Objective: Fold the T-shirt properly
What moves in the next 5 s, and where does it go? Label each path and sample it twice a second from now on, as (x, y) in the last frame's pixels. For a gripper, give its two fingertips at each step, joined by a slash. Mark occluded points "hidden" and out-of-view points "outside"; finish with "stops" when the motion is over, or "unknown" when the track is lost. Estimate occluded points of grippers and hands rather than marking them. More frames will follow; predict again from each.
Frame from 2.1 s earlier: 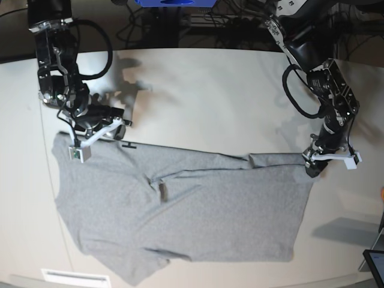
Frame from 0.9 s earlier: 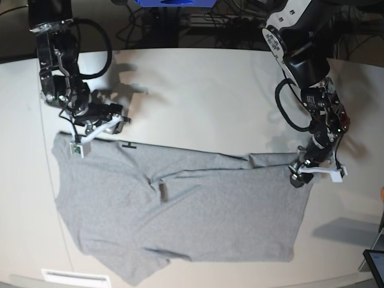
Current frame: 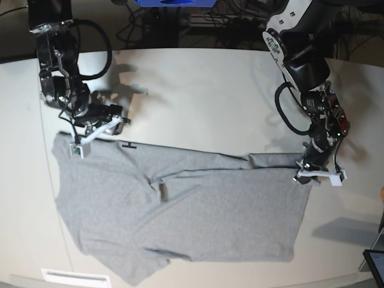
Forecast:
robot's left gripper: (298, 181)/(298, 181) (293, 190)/(292, 191) (306, 189)/(306, 189) (293, 190)/(282, 200) (311, 194)/(300, 205) (299, 213)/(286, 222) (311, 165)/(309, 165) (317, 172)/(299, 176) (304, 172)/(287, 175) (307, 168)/(289, 169) (309, 154)/(291, 152)
robot's right gripper: (119, 131)/(107, 127) (119, 130)/(107, 127) (119, 130)/(107, 127) (134, 130)/(121, 129) (186, 115)/(172, 120) (189, 111)/(175, 116) (177, 137)/(162, 141) (146, 159)/(114, 161) (145, 162)/(116, 168) (140, 158)/(111, 163) (140, 144)/(110, 149)

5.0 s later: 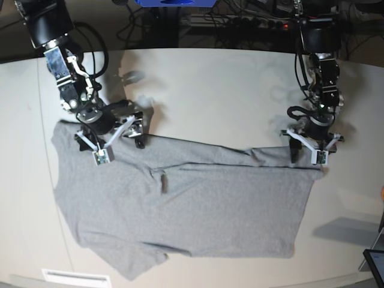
grey T-shirt: (176, 197) (178, 189) (178, 180) (177, 176) (177, 176) (178, 174) (183, 166) (185, 157) (184, 152) (185, 149) (185, 149)
robot's left gripper: (309, 154)/(291, 152) (318, 139)/(300, 136) (330, 113)/(312, 110) (339, 115)/(321, 114) (328, 149)/(310, 150) (313, 149)/(295, 149) (325, 120)/(307, 120) (328, 111)/(310, 110) (328, 112)/(310, 110) (336, 110)/(317, 108) (344, 125)/(324, 123)
robot's right gripper: (140, 144)/(110, 149) (137, 130)/(108, 138) (137, 115)/(107, 123) (136, 111)/(106, 121) (137, 111)/(106, 121) (136, 111)/(106, 121) (133, 107)/(103, 116) (131, 100)/(100, 108) (132, 88)/(101, 97) (138, 92)/(107, 101) (130, 109)/(97, 114)

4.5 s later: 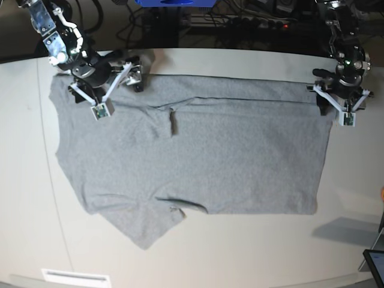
robot's left gripper: (339, 111)/(320, 110) (344, 125)/(324, 123) (359, 172)/(339, 173) (359, 157)/(340, 155) (359, 155)/(339, 152) (355, 156)/(335, 155) (366, 147)/(347, 146) (367, 148)/(347, 148) (367, 144)/(348, 143) (367, 155)/(348, 155) (353, 184)/(336, 188)
robot's right gripper: (139, 91)/(107, 100) (128, 112)/(96, 117) (109, 174)/(76, 174) (67, 192)/(39, 196) (71, 197)/(48, 199) (79, 203)/(59, 199) (87, 197)/(67, 192) (92, 195)/(71, 191) (100, 193)/(87, 191) (95, 188)/(93, 188) (95, 189)/(93, 188)

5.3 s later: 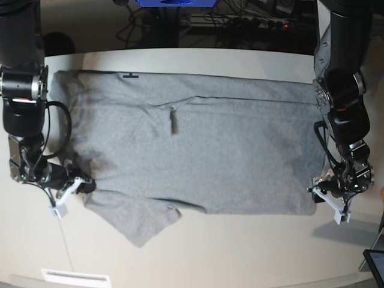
robot's left gripper: (330, 191)/(313, 194) (330, 189)/(314, 193) (321, 189)/(305, 193) (318, 189)/(305, 192) (312, 190)/(311, 191) (319, 193)/(318, 193) (320, 181)/(319, 181) (322, 184)/(321, 184) (325, 197)/(324, 197) (320, 193)/(319, 193) (326, 188)/(325, 188)
robot's right gripper: (92, 188)/(91, 188) (90, 187)/(89, 186) (93, 188)/(92, 188) (93, 187)/(92, 187) (93, 187)/(92, 187) (93, 187)/(92, 187) (94, 186)/(92, 186) (94, 191)/(93, 191) (94, 193)/(93, 194) (96, 195)/(96, 195) (95, 188)/(94, 188)

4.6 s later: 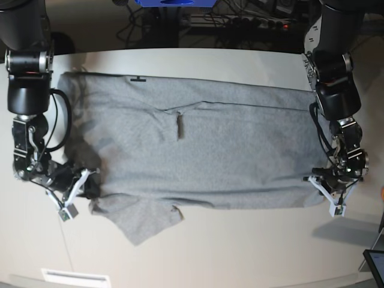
grey T-shirt: (191, 148) (191, 145) (191, 142) (191, 139) (188, 136) (193, 135) stops
robot's left gripper: (320, 189)/(319, 189) (325, 185)/(324, 185) (328, 188)/(327, 188) (326, 173)/(325, 173) (323, 163)/(322, 163) (337, 158)/(321, 154) (354, 186)/(333, 182) (353, 187)/(332, 183) (372, 164)/(351, 161) (379, 150)/(359, 147) (379, 150)/(359, 147)
robot's right gripper: (96, 195)/(96, 196) (93, 189)/(92, 189) (91, 186)/(90, 186) (89, 177)/(88, 177) (82, 170)/(81, 171) (89, 164)/(74, 168) (64, 189)/(45, 188) (111, 208)/(88, 215) (132, 211)/(108, 216) (133, 207)/(109, 211) (138, 203)/(121, 206)

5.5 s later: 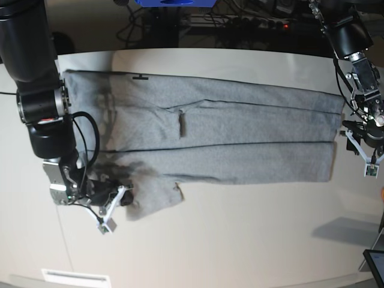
grey T-shirt: (193, 134) (194, 132) (195, 129) (196, 126) stops
robot's left gripper: (378, 150)/(357, 148) (376, 151)/(356, 148) (367, 154)/(347, 149) (368, 153)/(348, 149) (367, 153)/(346, 149) (361, 156)/(340, 150) (359, 164)/(339, 159) (343, 192)/(318, 188) (332, 192)/(309, 195) (311, 188)/(289, 189) (317, 187)/(295, 191)
robot's right gripper: (130, 201)/(129, 201) (131, 193)/(131, 194) (108, 180)/(107, 180) (94, 152)/(94, 152) (102, 137)/(101, 137) (103, 119)/(103, 119) (102, 113)/(102, 113) (117, 116)/(86, 125) (114, 128)/(83, 137) stops

